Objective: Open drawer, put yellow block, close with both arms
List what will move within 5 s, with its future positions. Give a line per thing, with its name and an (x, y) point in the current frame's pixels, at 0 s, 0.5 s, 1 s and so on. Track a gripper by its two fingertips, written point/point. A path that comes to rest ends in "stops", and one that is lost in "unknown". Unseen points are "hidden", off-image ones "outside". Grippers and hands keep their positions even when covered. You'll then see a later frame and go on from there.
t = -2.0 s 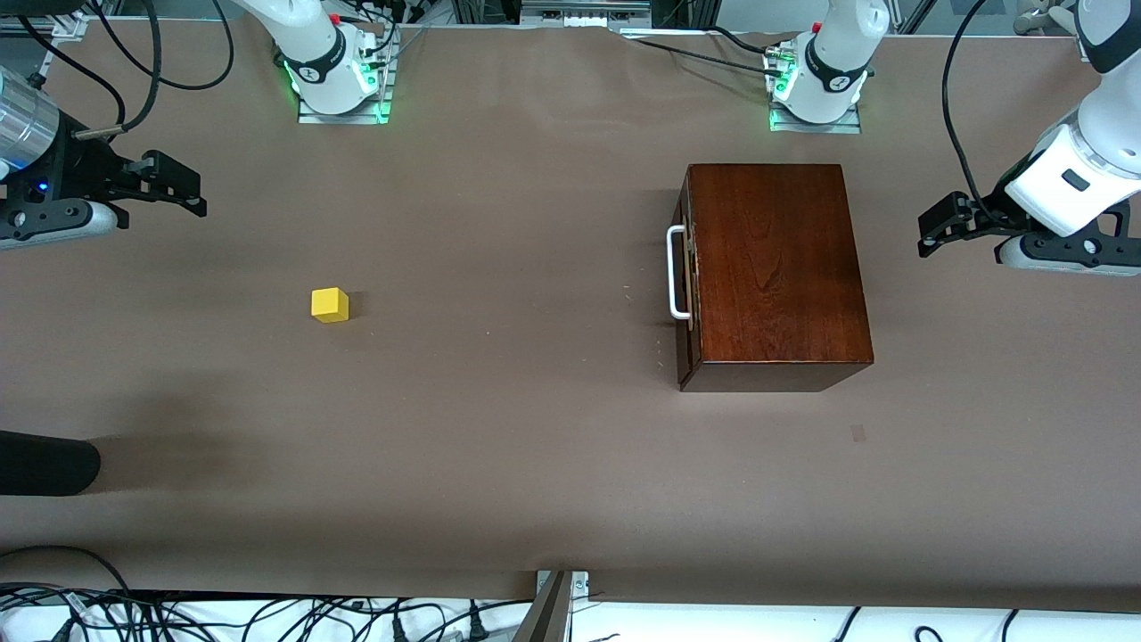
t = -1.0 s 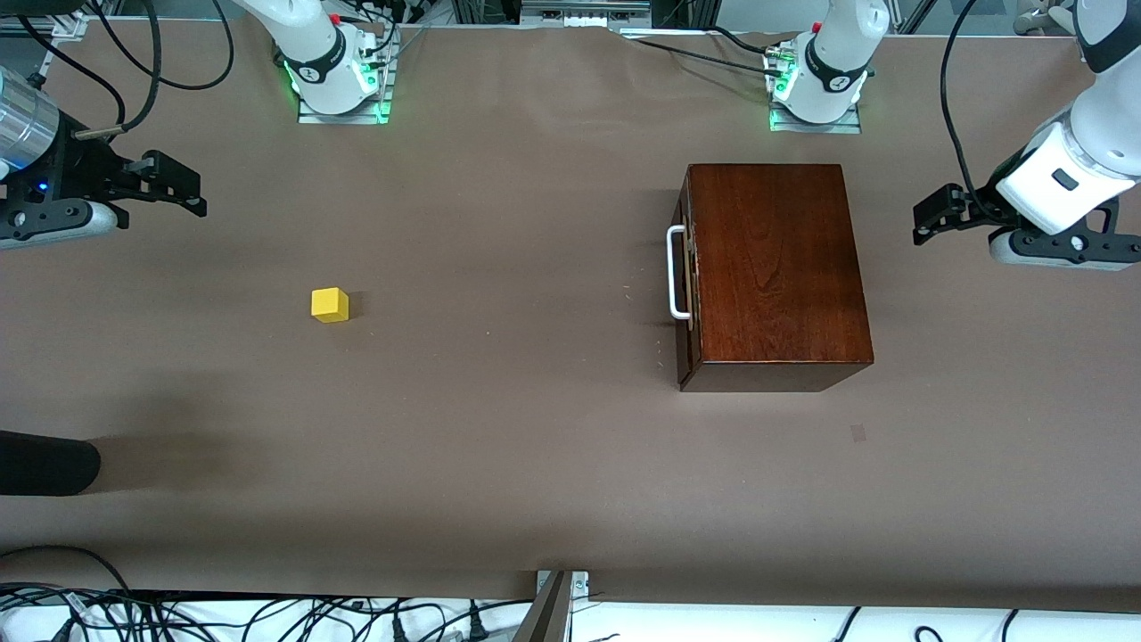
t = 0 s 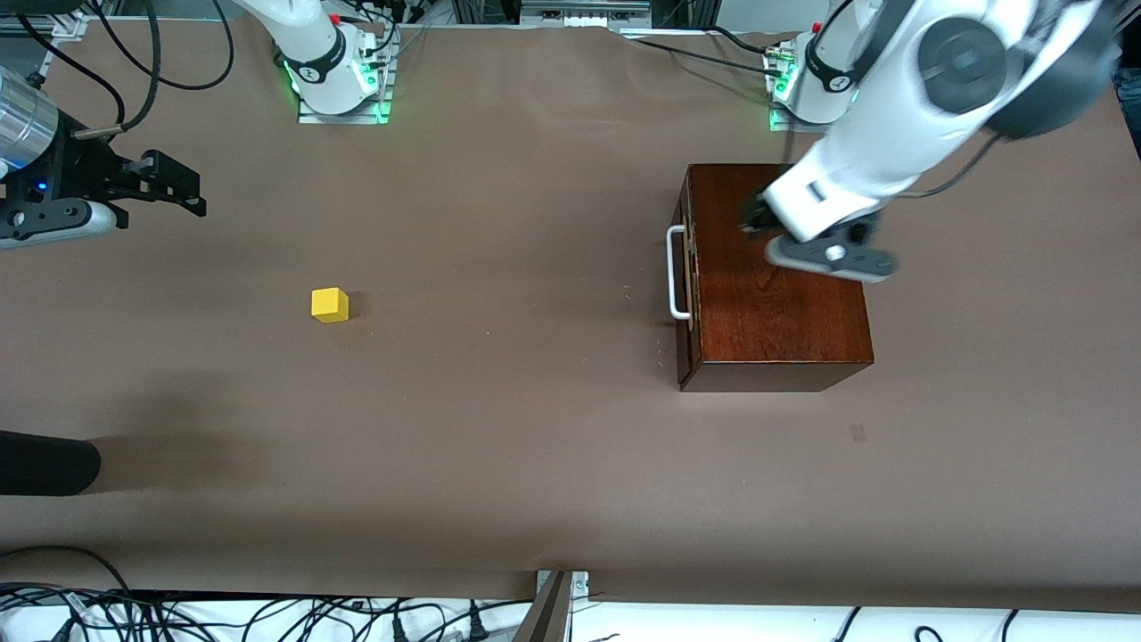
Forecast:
wooden drawer with white handle: (763, 275) (763, 275) (763, 275) (763, 275) (762, 275) (751, 275) (735, 275) (723, 275) (707, 275) (691, 275) (686, 275)
robot's left gripper: (746, 234)/(810, 247) (637, 244)/(695, 252) (623, 260)/(674, 260) (626, 272)/(675, 272) (630, 280)/(677, 279) (616, 283)/(663, 279) (597, 285)/(644, 282) (585, 284)/(632, 282) (570, 284)/(617, 281) (551, 281)/(599, 279) (554, 275)/(602, 276)
robot's right gripper: (129, 221)/(201, 210) (129, 221)/(200, 210) (129, 222)/(200, 212) (132, 223)/(204, 212) (133, 223)/(205, 212) (129, 231)/(201, 220) (163, 278)/(231, 268) (205, 306)/(267, 297) (245, 328)/(301, 320) (254, 327)/(308, 320) (281, 331)/(330, 326)

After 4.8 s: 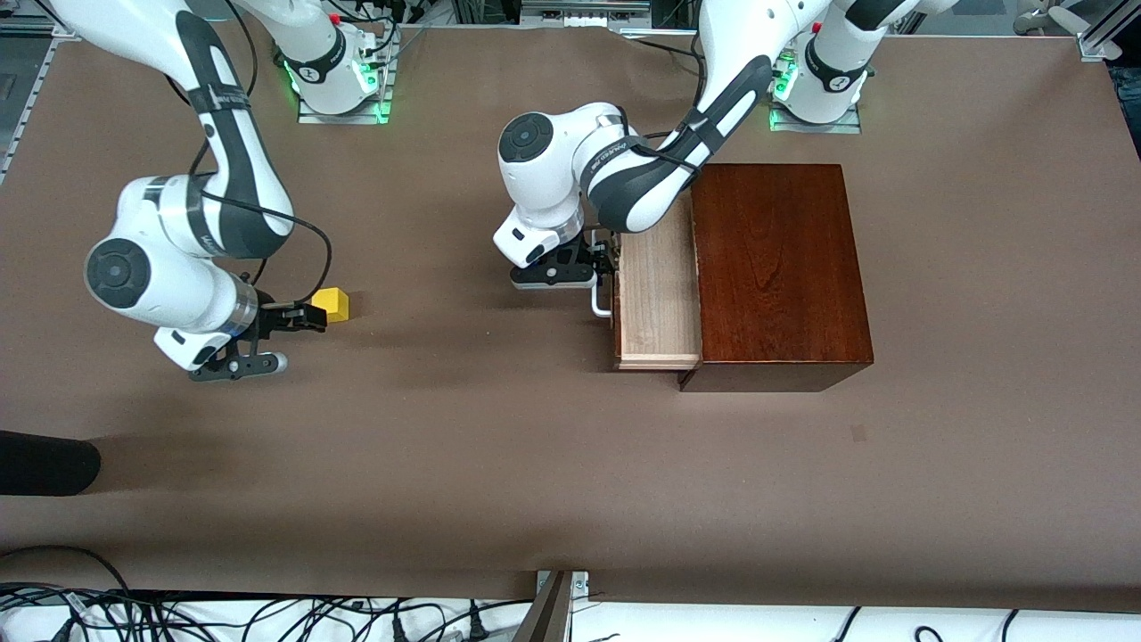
yellow block: (330, 305) (330, 305) (330, 305) (332, 314) (374, 320) (479, 290) (603, 243) (646, 230) (641, 238) stops
robot's left gripper: (548, 279)/(597, 278) (557, 274)/(605, 276) (570, 246)/(626, 245) (698, 265)/(766, 266) (828, 269)/(900, 273) (919, 240)/(993, 251) (938, 238)/(1009, 245) stops
robot's right gripper: (268, 333)/(319, 327) (293, 322)/(339, 317) (304, 310)/(348, 306) (316, 312)/(342, 309) (342, 329)/(371, 319) (463, 298)/(489, 275) (608, 249)/(622, 222) (651, 239)/(654, 213) (640, 253)/(642, 228) (640, 255)/(640, 230) (639, 267)/(638, 232)

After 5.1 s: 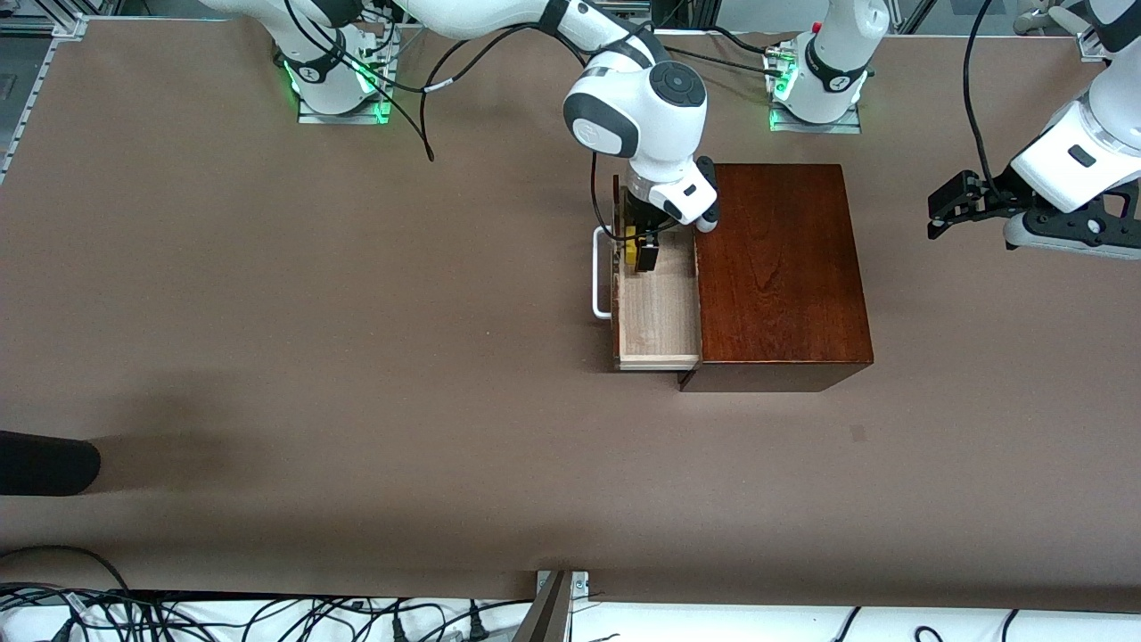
wooden drawer with white handle: (686, 275) (686, 275) (686, 275) (686, 275) (686, 275) (686, 275) (691, 275) (711, 275) (737, 275) (759, 275) (763, 275)
robot's left gripper: (933, 231)/(1005, 242) (932, 231)/(1004, 242) (919, 228)/(992, 241) (800, 182)/(867, 211) (684, 191)/(724, 239) (583, 224)/(597, 277) (564, 233)/(562, 280) (594, 244)/(592, 290) (640, 244)/(642, 292) (664, 247)/(668, 295) (635, 230)/(651, 277)
robot's right gripper: (641, 269)/(639, 228) (635, 272)/(640, 226) (452, 344)/(498, 288) (264, 334)/(333, 282) (182, 268)/(253, 232) (175, 270)/(243, 241) (172, 276)/(242, 248) (176, 266)/(246, 245) (163, 261)/(232, 241) (155, 263)/(225, 244) (153, 263)/(223, 244)

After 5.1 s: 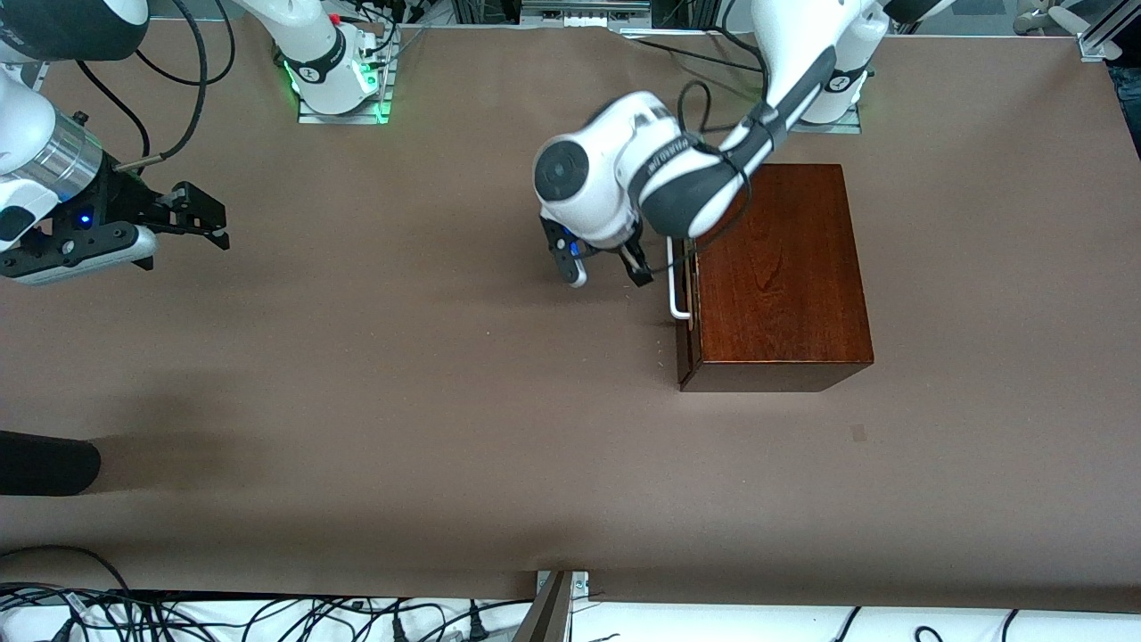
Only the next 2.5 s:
robot's left gripper: (625, 224)/(645, 269) (612, 225)/(656, 258) (759, 307)/(831, 328) (887, 313)/(963, 321) (948, 274)/(1021, 272) (932, 247)/(1001, 244)

